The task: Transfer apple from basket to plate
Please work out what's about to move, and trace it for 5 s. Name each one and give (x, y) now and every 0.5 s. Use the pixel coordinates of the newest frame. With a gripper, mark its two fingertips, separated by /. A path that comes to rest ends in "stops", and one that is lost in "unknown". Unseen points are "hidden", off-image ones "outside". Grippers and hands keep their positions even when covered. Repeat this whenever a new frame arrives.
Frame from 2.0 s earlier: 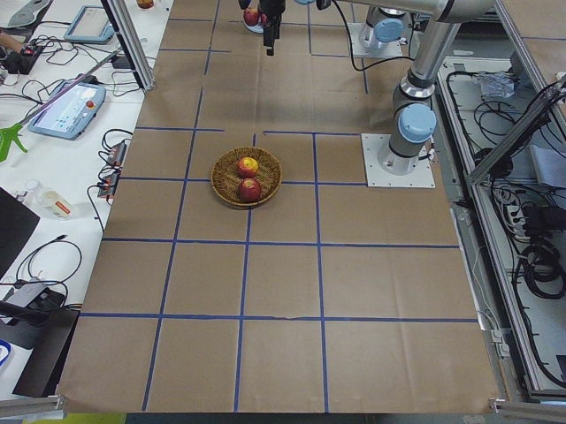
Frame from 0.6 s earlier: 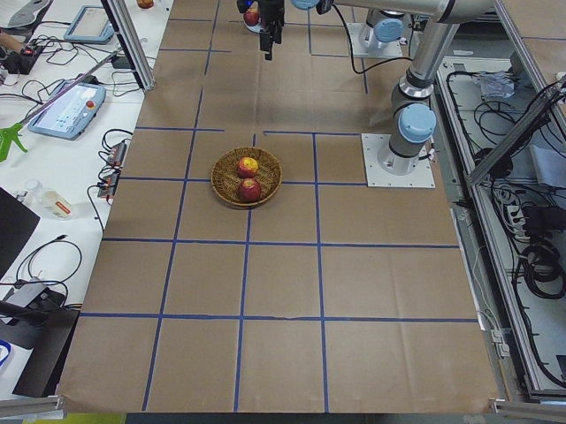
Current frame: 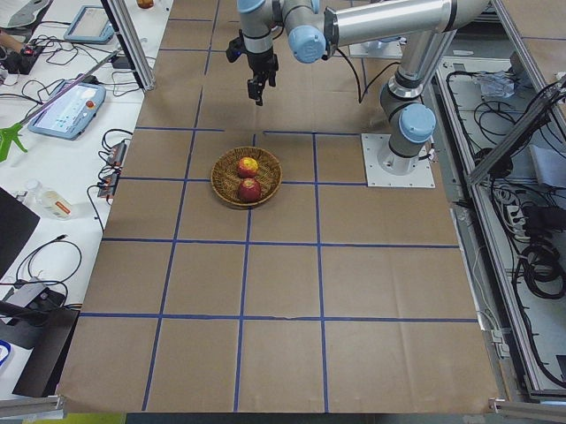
red-yellow apple: (248, 167) (248, 167) (248, 167) (248, 167) (248, 167) (248, 164) (248, 136) (248, 109) (248, 97) (249, 89) (250, 83)
robot's left gripper: (260, 105)/(272, 88) (251, 146)/(264, 128) (243, 163)/(256, 146) (237, 173)/(250, 156) (240, 176)/(253, 159) (243, 175)/(252, 163) (239, 160)/(246, 150) (244, 119)/(249, 110) (252, 93)/(254, 84) stops

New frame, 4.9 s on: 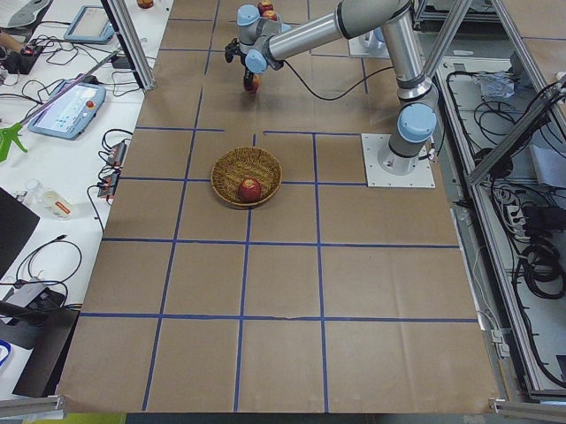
robot's left gripper: (250, 90)/(252, 82) (251, 90)/(253, 82) (250, 90)/(254, 76) (245, 81)/(250, 67) (251, 77)/(258, 61) (269, 72)/(277, 55) stops
robot's right gripper: outside outside outside outside outside (272, 6)/outside (259, 39)/(262, 26) (250, 68)/(253, 54) (248, 80)/(250, 65) (250, 86)/(252, 71) (251, 88)/(253, 75)

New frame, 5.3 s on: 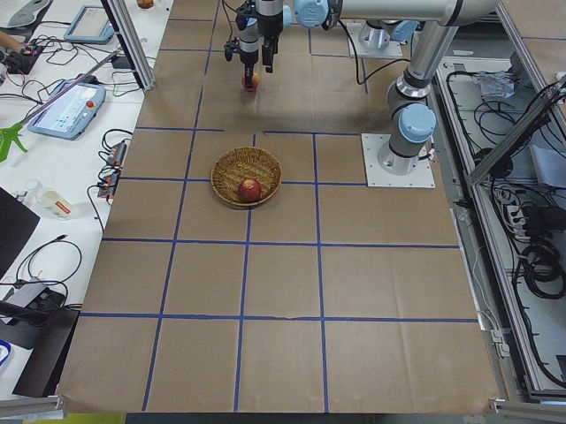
red-yellow apple: (250, 81) (248, 53) (247, 33) hidden hidden hidden hidden hidden hidden hidden hidden
robot's right gripper: (251, 87)/(252, 78) (245, 68)/(247, 60) (247, 29)/(248, 21) outside outside (263, 0)/outside (266, 6)/(263, 1) (265, 6)/outside outside outside outside

